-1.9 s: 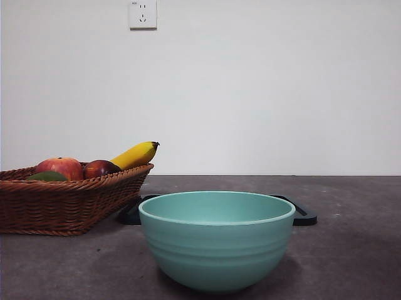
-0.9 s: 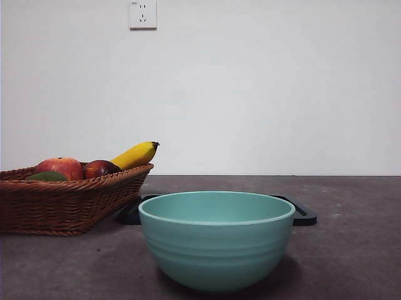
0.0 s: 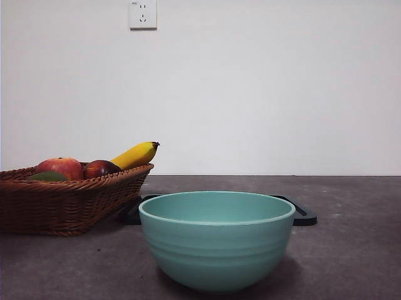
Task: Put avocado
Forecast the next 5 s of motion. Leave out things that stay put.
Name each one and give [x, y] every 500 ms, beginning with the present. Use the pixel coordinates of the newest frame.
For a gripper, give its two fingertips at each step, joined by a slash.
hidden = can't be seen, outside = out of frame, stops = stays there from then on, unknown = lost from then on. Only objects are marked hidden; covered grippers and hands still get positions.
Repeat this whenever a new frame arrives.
green avocado: [47, 189] [47, 189] [47, 189] [47, 189] [47, 189] [47, 189] [45, 189] [40, 182] [76, 109] [134, 76] [195, 173]
left gripper: outside outside outside [0, 75]/[27, 64] [12, 135]/[58, 128] [23, 180]/[71, 177] [23, 198]/[68, 196] [20, 191]/[66, 191] [57, 115]/[106, 112] [119, 90]/[173, 74] [179, 179]/[236, 176]
right gripper: outside [395, 0]/[399, 19] [389, 0]/[397, 21] [384, 0]/[395, 22] [383, 0]/[394, 22] [383, 0]/[394, 22] [380, 0]/[391, 21] [378, 0]/[389, 20] [379, 0]/[391, 22] stops

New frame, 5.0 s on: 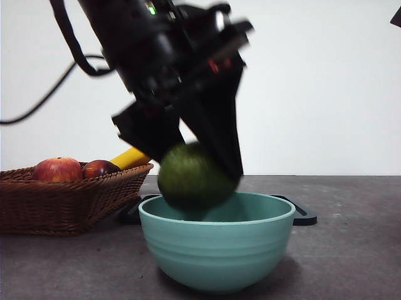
green avocado: [197, 177] [206, 229] [211, 232] [214, 234] [214, 234] [214, 234] [214, 234] [200, 195] [203, 146] [208, 172] [211, 186]
teal bowl: [217, 240] [215, 241] [215, 241] [214, 241] [214, 241] [214, 241] [215, 241] [200, 200] [203, 149] [209, 173] [212, 188]
left gripper: [182, 182]/[238, 180] [197, 234]/[247, 235] [186, 143]/[231, 129] [128, 69]/[168, 43] [18, 64]/[46, 12] [1, 76]/[19, 8] stops
right gripper: [380, 0]/[392, 23] [380, 0]/[392, 23] [380, 0]/[392, 23] [367, 0]/[382, 32] [325, 35]/[350, 75] [268, 138]/[301, 157] [248, 210]/[263, 214] [236, 183]/[245, 184] [233, 139]/[238, 140] [236, 165]/[241, 166] [235, 178]/[245, 178]

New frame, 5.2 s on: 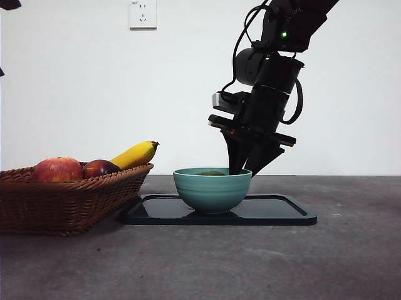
left gripper: [3, 75]/[19, 6] [3, 75]/[19, 6] [6, 73]/[23, 5] [11, 63]/[23, 16] [15, 47]/[19, 36] [16, 45]/[18, 39] outside outside outside outside outside
right gripper: [234, 179]/[247, 179] [267, 93]/[283, 99] [314, 33]/[329, 47] [344, 22]/[354, 39] [343, 22]/[349, 30] [343, 22]/[349, 29] [343, 22]/[349, 29] [343, 22]/[349, 29] [343, 22]/[349, 29] [343, 22]/[349, 29] [351, 13]/[356, 20]

